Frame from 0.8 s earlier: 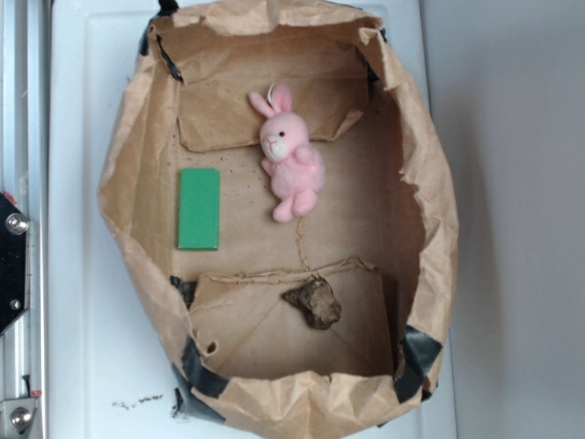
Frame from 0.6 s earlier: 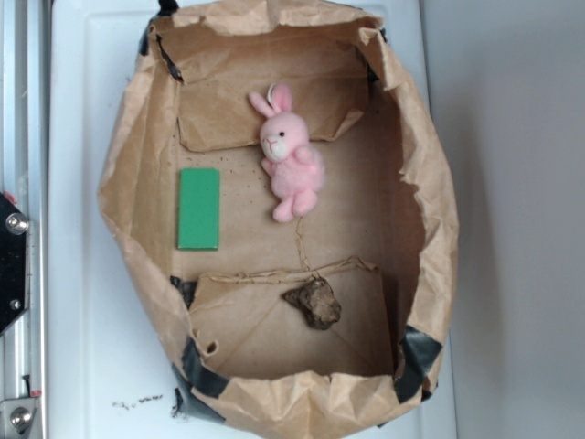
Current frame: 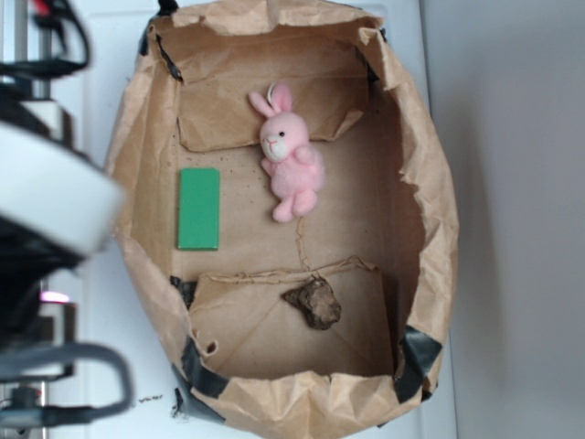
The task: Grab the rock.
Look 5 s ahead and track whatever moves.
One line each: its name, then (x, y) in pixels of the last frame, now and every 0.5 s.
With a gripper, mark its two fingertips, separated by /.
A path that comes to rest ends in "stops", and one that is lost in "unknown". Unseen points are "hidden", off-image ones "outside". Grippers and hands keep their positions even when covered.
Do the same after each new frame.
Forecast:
robot's right gripper: (90, 186)/(87, 336) (266, 180)/(235, 301) (348, 161)/(329, 263) (332, 212)/(308, 303) (320, 252)/(289, 338) (320, 252)/(289, 338) (341, 269)/(313, 350) (354, 285)/(323, 363) (341, 290)/(309, 366) (337, 302)/(302, 379) (343, 303)/(307, 381)

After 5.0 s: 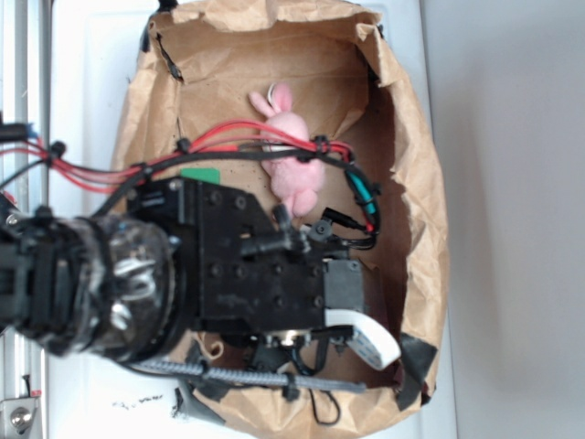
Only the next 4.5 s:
robot's right gripper: (343, 303)/(307, 381) (375, 297)/(345, 375) (365, 296)/(334, 374) (352, 300)/(319, 374) (348, 311)/(323, 368) (342, 303)/(321, 362) (330, 206)/(319, 275) (304, 140)/(302, 219) (296, 132)/(302, 217) (299, 134)/(306, 220)

